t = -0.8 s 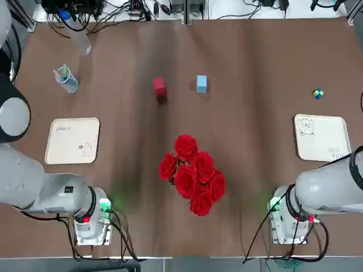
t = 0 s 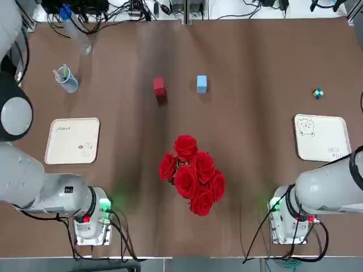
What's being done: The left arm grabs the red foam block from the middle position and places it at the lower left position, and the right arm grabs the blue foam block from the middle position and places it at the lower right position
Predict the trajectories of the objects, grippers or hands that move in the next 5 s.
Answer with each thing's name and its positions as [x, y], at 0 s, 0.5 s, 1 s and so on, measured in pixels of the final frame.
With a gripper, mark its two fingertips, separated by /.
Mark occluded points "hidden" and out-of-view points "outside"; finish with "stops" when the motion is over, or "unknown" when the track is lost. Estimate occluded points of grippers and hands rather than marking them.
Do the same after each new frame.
red foam block: [159, 87] [159, 87] [159, 87] [159, 87] [159, 87] [159, 86] [148, 74] [122, 70] [95, 82] [76, 108] [65, 120]
blue foam block: [201, 84] [201, 84] [201, 84] [201, 84] [201, 84] [201, 84] [201, 84] [201, 84] [204, 81] [221, 65] [252, 44]
left gripper: [71, 19]/[98, 19] [118, 43]/[137, 39] [143, 66]/[159, 62] [148, 76]/[164, 73] [151, 83]/[166, 80] [152, 85]/[166, 83] [141, 73]/[154, 70] [116, 69]/[129, 66] [87, 81]/[102, 78] [69, 106]/[83, 104] [57, 115]/[71, 111]
right gripper: [312, 11]/[335, 11] [277, 32]/[298, 31] [222, 50]/[240, 53] [193, 69]/[210, 73] [193, 75]/[209, 78] [193, 78]/[208, 81] [194, 81]/[209, 83] [195, 83]/[209, 85] [199, 80]/[210, 81] [215, 61]/[227, 63] [246, 38]/[259, 39]

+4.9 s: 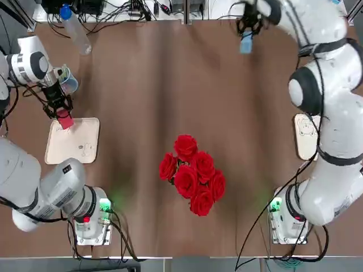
red foam block: [65, 119] [65, 124] [65, 128] [65, 133] stops
blue foam block: [246, 43] [274, 47] [302, 51] [331, 54] [331, 87] [327, 108] [328, 122] [328, 131] stops
left gripper: [57, 117]/[70, 113] [57, 108]/[73, 103] [58, 99]/[75, 93] [58, 90]/[77, 83] [52, 47]/[77, 43] [50, 22]/[78, 21] [52, 20]/[79, 20] [55, 20]/[81, 20] stops
right gripper: [240, 37]/[253, 39] [269, 41]/[282, 42] [298, 45]/[311, 46] [327, 49]/[340, 50] [329, 83]/[340, 83] [326, 105]/[337, 104] [328, 119]/[338, 118] [328, 128]/[339, 126] [336, 92]/[349, 88] [344, 57]/[360, 50] [315, 27]/[334, 23]

